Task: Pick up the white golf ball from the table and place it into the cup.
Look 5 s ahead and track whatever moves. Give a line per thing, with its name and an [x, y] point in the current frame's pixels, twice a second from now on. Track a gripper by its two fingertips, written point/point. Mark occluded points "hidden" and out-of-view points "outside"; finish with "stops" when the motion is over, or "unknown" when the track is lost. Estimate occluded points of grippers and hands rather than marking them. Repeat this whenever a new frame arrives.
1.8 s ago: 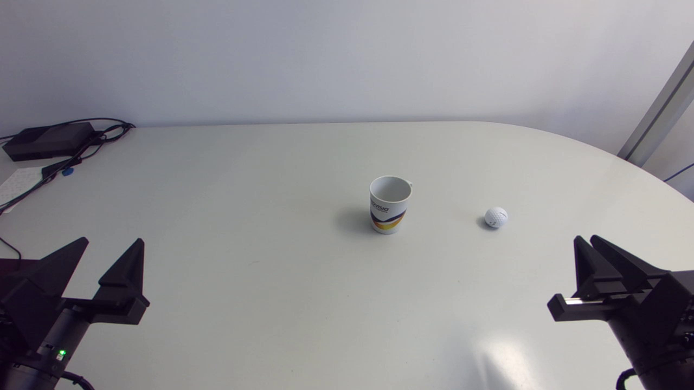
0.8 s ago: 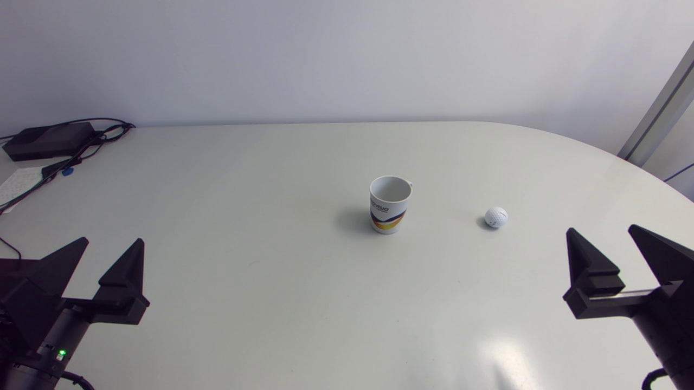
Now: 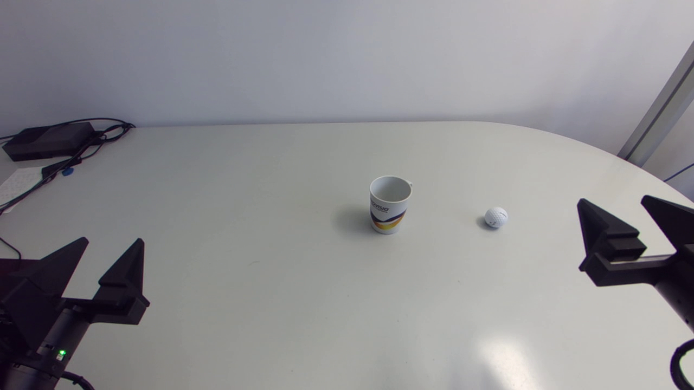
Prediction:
robot's right gripper: [571, 204]/[639, 201] [550, 199]/[613, 196] [530, 193]/[588, 190] [517, 190]/[568, 191] [505, 194]/[550, 198] [496, 192]/[537, 197] [493, 191]/[533, 199] [494, 192]/[533, 198] [493, 213]/[532, 212] [476, 224]/[513, 221] [471, 227]/[506, 223]

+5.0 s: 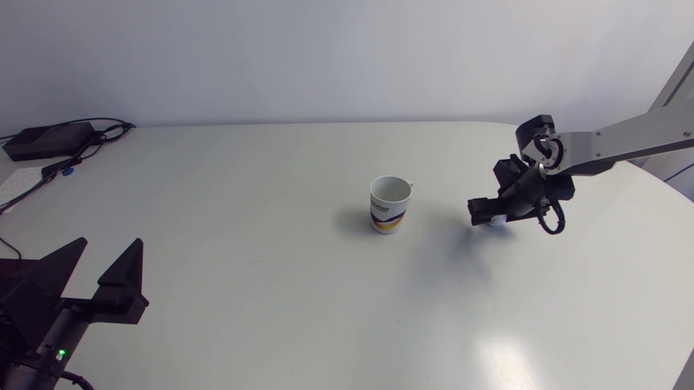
robot's right gripper: [471, 227]/[506, 223] [474, 224]/[510, 220] [481, 220]/[509, 218] [485, 218]/[503, 216] [478, 187]/[498, 184] [440, 180]/[460, 174] [405, 181]/[424, 173] [386, 190]/[403, 182] [380, 198]/[397, 189] [373, 197]/[402, 183] [390, 178]/[426, 162]

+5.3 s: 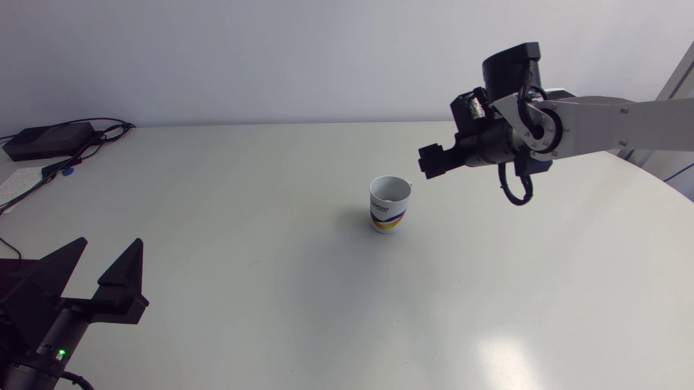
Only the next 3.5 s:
robot's right gripper: [421, 166]/[461, 152] [474, 178]/[521, 167] [519, 200]/[574, 192] [547, 221]/[612, 213] [556, 245]/[625, 235] [550, 261]/[618, 248] stops

